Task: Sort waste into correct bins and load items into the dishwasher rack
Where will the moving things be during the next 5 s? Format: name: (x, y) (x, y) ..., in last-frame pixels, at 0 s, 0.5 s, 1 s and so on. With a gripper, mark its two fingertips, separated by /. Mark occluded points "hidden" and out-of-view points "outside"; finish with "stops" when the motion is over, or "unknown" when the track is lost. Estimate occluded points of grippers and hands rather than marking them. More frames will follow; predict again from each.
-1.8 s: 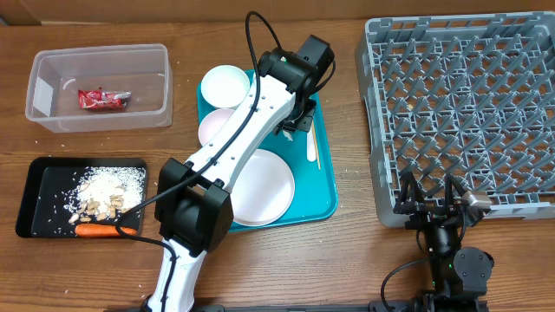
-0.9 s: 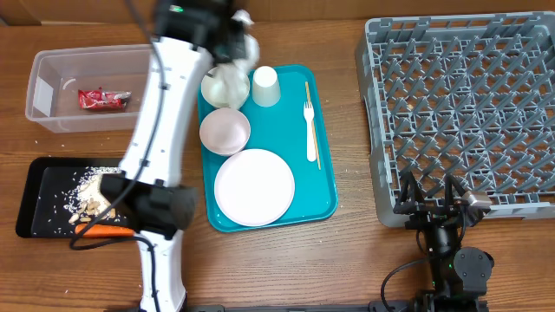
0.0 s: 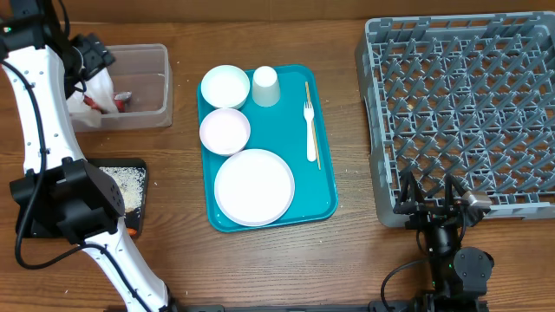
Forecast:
robot's left gripper: (76, 90)/(109, 63) (114, 78)/(141, 53) (235, 102)/(274, 99) (229, 127)/(270, 126) (248, 127)/(288, 129) (254, 80)/(295, 82) (225, 90)/(266, 94) (217, 100)/(258, 104) (131, 98)/(169, 82) (126, 103)/(163, 82) (126, 103)/(163, 82)
robot's right gripper: (408, 173)/(448, 176) (408, 173)/(448, 176) (408, 173)/(448, 176) (408, 173)/(448, 176) (408, 173)/(448, 176) (408, 173)/(448, 176) (408, 173)/(448, 176) (408, 173)/(448, 176) (408, 173)/(448, 176) (408, 173)/(448, 176) (401, 174)/(432, 167)

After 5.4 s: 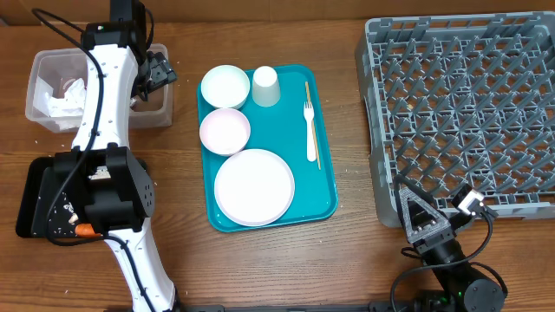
large pink plate: (254, 187) (254, 187) (254, 187) (254, 187) (254, 187) (254, 187) (254, 188) (298, 172) (408, 70) (514, 40) (530, 56)
robot's right gripper: (402, 188)/(397, 176) (403, 157)/(419, 161) (304, 154)/(342, 158) (290, 177)/(322, 179) (283, 191)/(303, 191) (292, 195)/(301, 196) (294, 197)/(294, 197) (336, 174)/(337, 174) (456, 85)/(456, 86) outside outside

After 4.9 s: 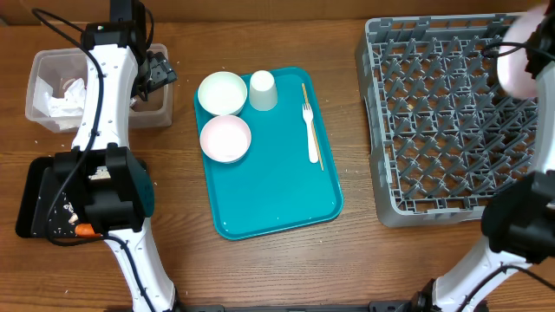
large pink plate: (529, 52) (534, 74) (536, 77) (537, 79) (532, 79) (528, 80) (522, 78) (507, 94) (510, 93) (513, 92) (514, 92)
robot's right gripper: outside outside (531, 57)/(547, 60) (534, 66)/(541, 70) (499, 79)/(504, 83) (500, 80)/(503, 82) (487, 80)/(492, 83) (478, 92)/(481, 94) (472, 94)/(473, 94) (506, 38)/(525, 49) outside

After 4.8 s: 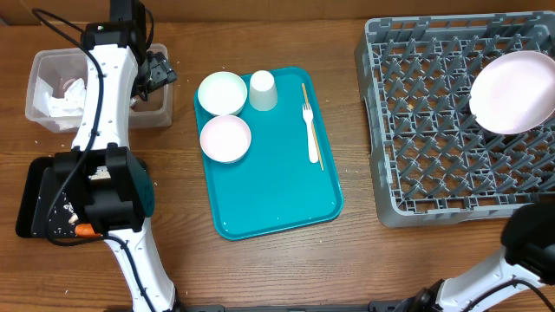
large pink plate: (514, 92) (514, 92) (505, 96) (499, 97) stops
small pink bowl: (225, 139) (225, 139) (225, 139) (225, 139) (225, 139) (225, 139) (229, 141) (259, 157) (278, 164) (287, 163) (290, 170)
robot's right gripper: outside outside (530, 79)/(548, 97) (524, 58)/(539, 74) (399, 45)/(417, 53) (255, 99)/(294, 95) (229, 147)/(252, 143) (261, 160)/(271, 158) (303, 149)/(324, 145) (259, 155)/(282, 154) (265, 172)/(280, 172)

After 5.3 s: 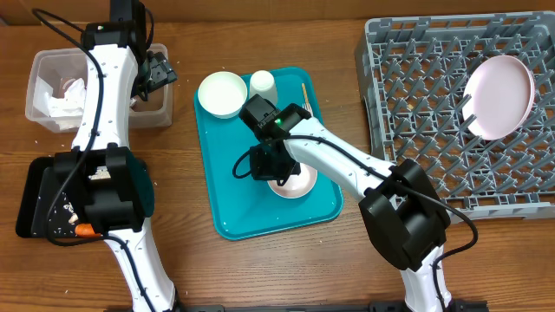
small pink bowl: (291, 174) (314, 155) (377, 147) (439, 140) (456, 139) (455, 140) (462, 146) (489, 159) (516, 173) (528, 177) (528, 175)
robot's right gripper: (268, 178)/(268, 178) (303, 129)/(303, 129) (414, 103)/(414, 103) (442, 124)/(442, 124) (464, 128)/(464, 128) (450, 132)/(450, 132) (465, 134)/(465, 134) (492, 151)/(494, 154) (494, 155)/(500, 164) (442, 150)/(451, 157) (373, 161)/(382, 164)

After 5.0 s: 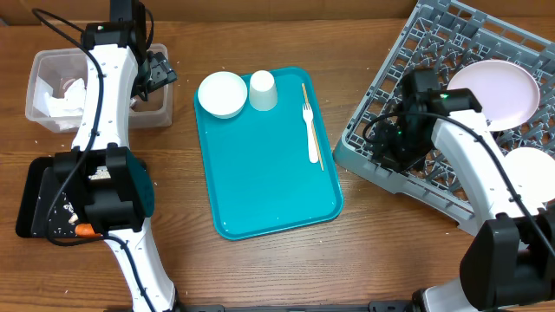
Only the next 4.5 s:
small pink bowl: (528, 175) (528, 175) (535, 169) (549, 153) (553, 144) hidden (553, 144) (553, 147) (553, 150) (552, 164)
robot's right gripper: (373, 161)/(382, 164) (374, 149)/(376, 150) (380, 170)/(380, 170) (393, 188)/(393, 188) (398, 180)/(404, 182) (492, 126)/(525, 165) (530, 115)/outside (526, 131)/outside (537, 139)/(553, 151) (548, 142)/(549, 142)

